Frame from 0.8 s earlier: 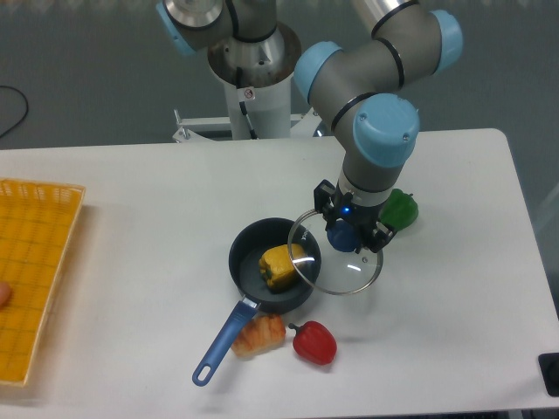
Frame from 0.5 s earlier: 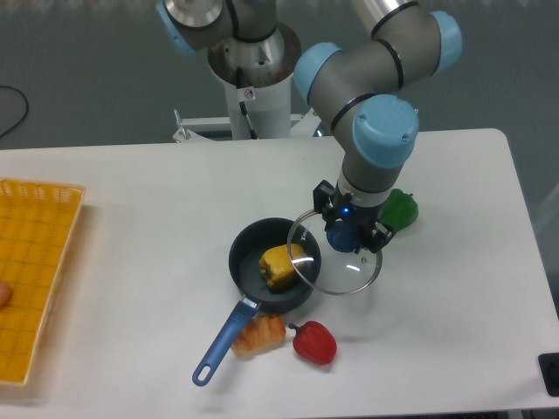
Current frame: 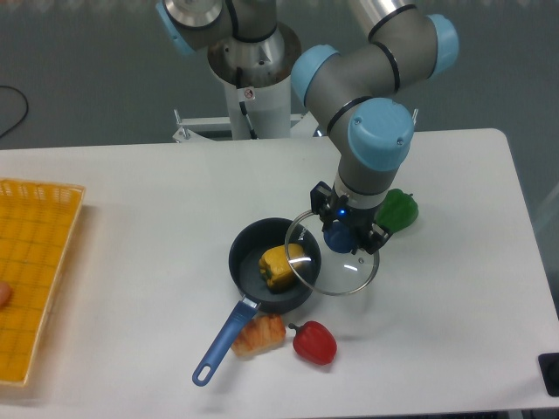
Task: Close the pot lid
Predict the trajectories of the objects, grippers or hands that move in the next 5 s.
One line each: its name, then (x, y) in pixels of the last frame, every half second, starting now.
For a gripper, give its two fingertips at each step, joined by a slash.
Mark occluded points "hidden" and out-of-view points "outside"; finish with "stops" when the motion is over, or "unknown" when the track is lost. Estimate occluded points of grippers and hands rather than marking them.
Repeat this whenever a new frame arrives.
glass pot lid with blue knob: (332, 252) (330, 255) (335, 244) (321, 247) (308, 250) (295, 253) (286, 254) (278, 256) (276, 258) stops
gripper: (352, 248)/(331, 233) (351, 250)/(331, 235) (354, 237)/(332, 224) (338, 241)/(317, 228) (326, 242)/(305, 229) (306, 250)/(286, 237) (296, 252)/(277, 238) (290, 253)/(272, 239) (290, 254)/(271, 241) (287, 256)/(268, 243) (296, 262)/(259, 236)

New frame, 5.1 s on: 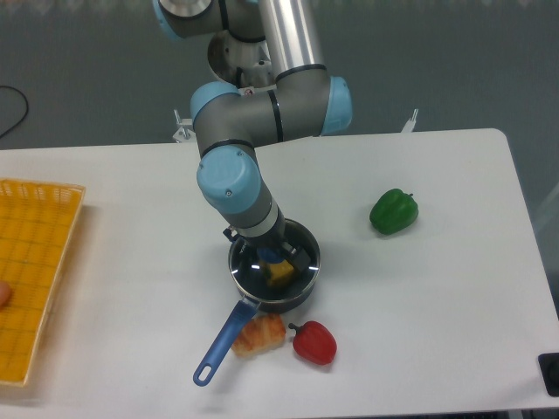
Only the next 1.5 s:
gripper: (297, 263)/(261, 236) (310, 256)/(273, 228) (367, 243)/(327, 212) (408, 210)/(375, 173)

